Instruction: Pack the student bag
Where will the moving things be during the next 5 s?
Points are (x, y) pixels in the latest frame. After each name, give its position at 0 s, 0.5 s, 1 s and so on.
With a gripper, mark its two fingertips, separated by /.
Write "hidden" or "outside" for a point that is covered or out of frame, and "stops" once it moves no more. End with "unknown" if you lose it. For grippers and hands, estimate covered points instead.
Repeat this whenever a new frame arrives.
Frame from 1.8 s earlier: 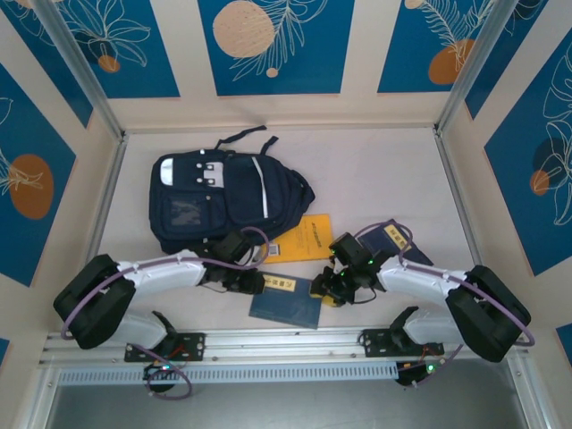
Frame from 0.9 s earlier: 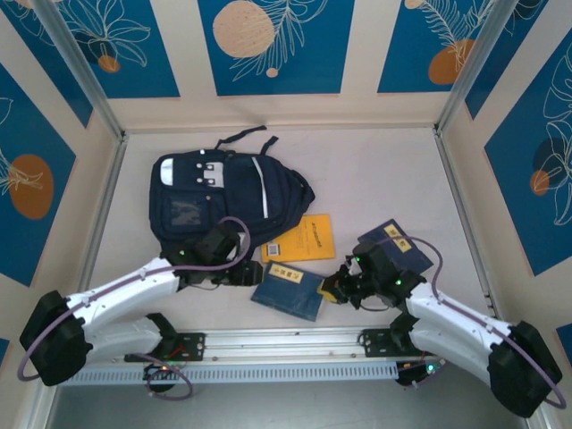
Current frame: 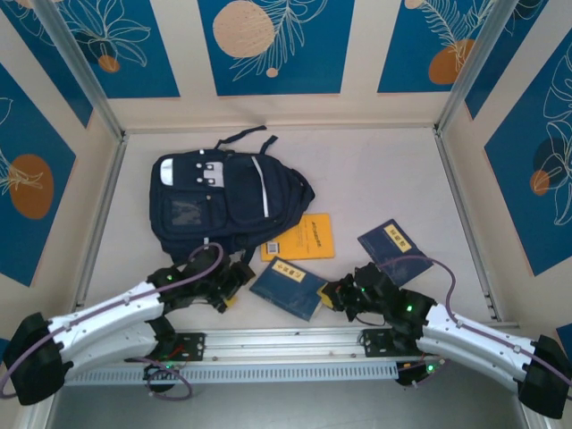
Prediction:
blue book with yellow label: (290, 289) (290, 288) (284, 287) (269, 256) (267, 237) (267, 231) (276, 229) (286, 237) (293, 256) stops
robot's left gripper: (236, 297)/(252, 278) (255, 290)/(262, 283) (252, 269)/(252, 268) (238, 239)/(238, 239) (234, 225)/(235, 225) (233, 223)/(233, 222) (234, 225)/(235, 225) (230, 240)/(251, 235) (258, 252)/(270, 248) (270, 250)/(271, 249) (269, 252)/(269, 252)
robot's right gripper: (320, 292)/(320, 292) (319, 291)/(319, 292) (325, 288)/(331, 301) (312, 265)/(323, 283) (290, 248)/(296, 268) (279, 244)/(281, 255) (296, 232)/(296, 233) (313, 232)/(314, 234) (317, 253)/(317, 254) (318, 256)/(318, 256) (321, 254)/(320, 258)

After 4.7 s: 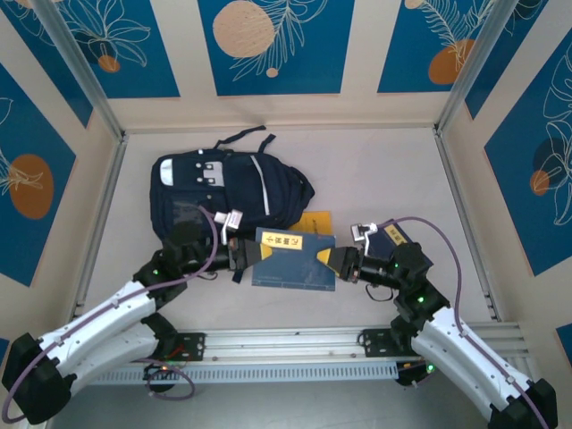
navy backpack: (227, 203) (227, 203) (227, 203) (227, 203) (227, 203) (227, 203) (228, 203) (229, 196) (232, 209) (232, 218) (229, 214)
blue book with yellow label: (294, 259) (293, 260) (294, 260) (296, 261) (325, 266) (332, 265) (335, 265) (337, 264) (340, 251) (317, 240) (309, 228)
yellow book: (297, 234) (297, 234) (297, 234) (297, 234) (297, 234) (297, 234) (297, 234) (297, 234) (297, 238) (299, 248) (299, 256)
robot's left gripper: (270, 251)/(270, 251) (268, 252)/(269, 252) (269, 252)/(270, 252) (267, 253)/(270, 252) (247, 233)/(266, 230) (248, 183)/(263, 180) (264, 180)/(269, 179) (257, 165)/(257, 165) (245, 182)/(245, 182) (258, 203)/(258, 203) (239, 184)/(239, 184)
robot's right gripper: (318, 255)/(319, 257) (322, 256)/(321, 258) (318, 257)/(317, 259) (317, 260)/(317, 261) (341, 266)/(342, 267) (346, 266)/(347, 267) (350, 265)/(351, 266) (352, 264)/(353, 265) (356, 250)/(358, 250) (335, 240)/(336, 242) (324, 225)/(325, 226)

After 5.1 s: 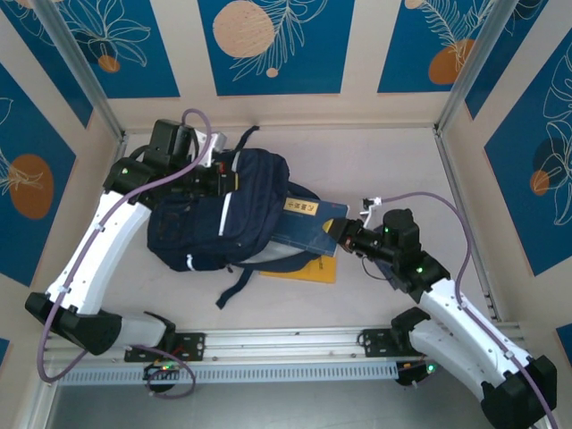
navy backpack: (228, 213) (228, 212) (233, 226) (234, 228) (234, 229) (234, 231) (234, 230) (235, 228) (235, 228) (233, 227) (217, 213)
blue book with yellow label: (307, 225) (306, 227) (299, 239) hidden hidden hidden hidden hidden hidden hidden hidden
robot's left gripper: (236, 183)/(236, 183) (211, 170)/(211, 170) (223, 193)/(223, 193) (229, 195)/(229, 195) (232, 194)/(232, 194) (233, 193)/(233, 193) (234, 191)/(234, 191) (231, 188)/(231, 188) (227, 187)/(227, 187) (221, 187)/(221, 187) (200, 169)/(200, 169)
robot's right gripper: (324, 225)/(326, 226) (323, 227)/(324, 228) (318, 238)/(319, 238) (297, 226)/(298, 227) (256, 226)/(257, 227) (222, 227)/(223, 229) (204, 218)/(212, 224) (200, 215)/(215, 225) (232, 211)/(246, 222) (259, 214)/(271, 222) (309, 203)/(321, 209)

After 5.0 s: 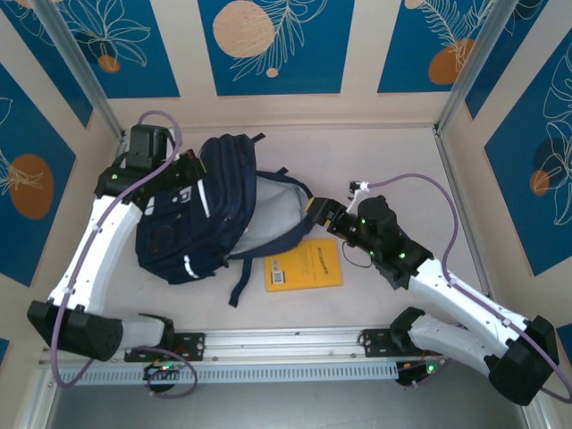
navy backpack: (217, 213) (198, 228) stops
yellow book: (303, 265) (303, 265) (303, 265) (305, 267) (318, 277) (317, 277) (313, 274) (312, 273) (311, 272) (309, 271) (308, 267)
robot's left gripper: (200, 170)/(200, 170) (219, 205)/(227, 200) (249, 270)/(256, 272) (271, 297)/(273, 299) (279, 286)/(286, 289) (272, 269)/(286, 274) (282, 255)/(297, 259) (281, 270)/(296, 273) stops
robot's right gripper: (309, 203)/(321, 209) (324, 228)/(336, 233) (323, 226)/(323, 227) (323, 235)/(323, 235) (336, 255)/(337, 255) (336, 269)/(344, 272) (339, 264)/(350, 269) (326, 268)/(338, 275) (326, 270)/(334, 274) (321, 265)/(327, 268) (323, 264)/(324, 265)

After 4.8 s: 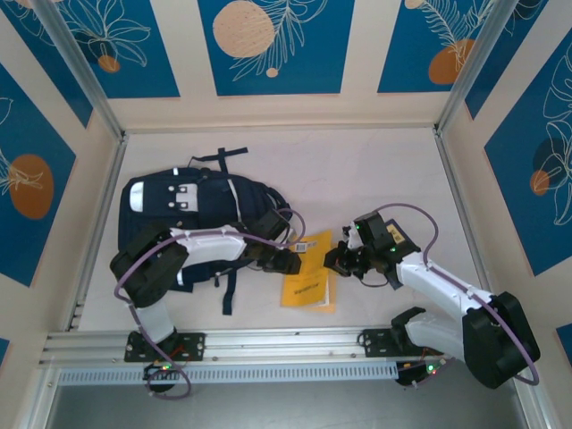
yellow book: (308, 270) (308, 264) (307, 257) (306, 250) (305, 241) (306, 240) (308, 242) (308, 247) (298, 236) (289, 226) (283, 218)
robot's left gripper: (286, 271)/(297, 272) (269, 267)/(292, 267) (285, 265)/(299, 260) (293, 251)/(294, 251) (292, 243)/(294, 242) (292, 243)/(293, 242) (289, 248)/(294, 245) (293, 244)/(295, 243) (289, 235)/(290, 234) (276, 222)/(277, 221) (271, 218)/(272, 216)
robot's right gripper: (322, 265)/(323, 265) (326, 258)/(327, 259) (326, 253)/(326, 254) (326, 249)/(332, 256) (319, 244)/(325, 260) (320, 239)/(321, 247) (324, 242)/(325, 243) (322, 248)/(322, 249) (319, 249)/(320, 254) (309, 257)/(309, 260) (296, 243)/(299, 247)

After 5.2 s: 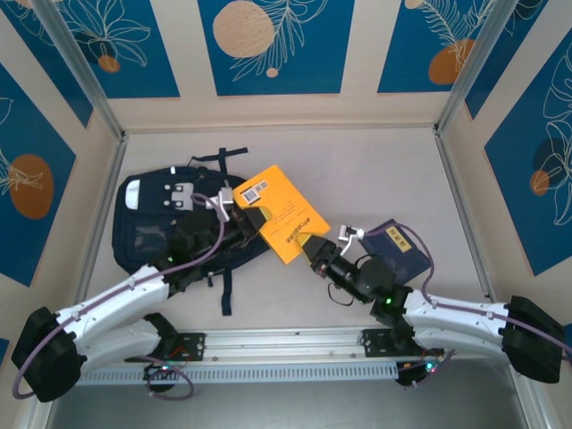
navy backpack: (195, 223) (195, 223) (195, 223) (195, 223) (198, 223) (234, 227) (242, 229) stops
yellow book: (281, 214) (280, 216) (290, 212) (328, 244) (336, 249) (353, 253) (361, 244) (352, 238) (342, 238) (333, 240) (325, 242)
robot's left gripper: (268, 215)/(270, 214) (267, 218)/(268, 216) (262, 223)/(266, 216) (224, 208)/(241, 200) (241, 203)/(245, 201) (284, 218)/(284, 218) (276, 208)/(276, 208) (273, 206)/(273, 206) (273, 213)/(283, 214) (288, 232)/(306, 242) (300, 241)/(308, 248)
robot's right gripper: (300, 235)/(301, 240) (300, 227)/(301, 231) (303, 223)/(304, 225) (344, 252)/(346, 255) (344, 256)/(345, 258) (356, 260)/(359, 262) (366, 249)/(370, 249) (373, 244)/(377, 245) (333, 253)/(335, 255) (330, 245)/(331, 248) (330, 246)/(331, 248)

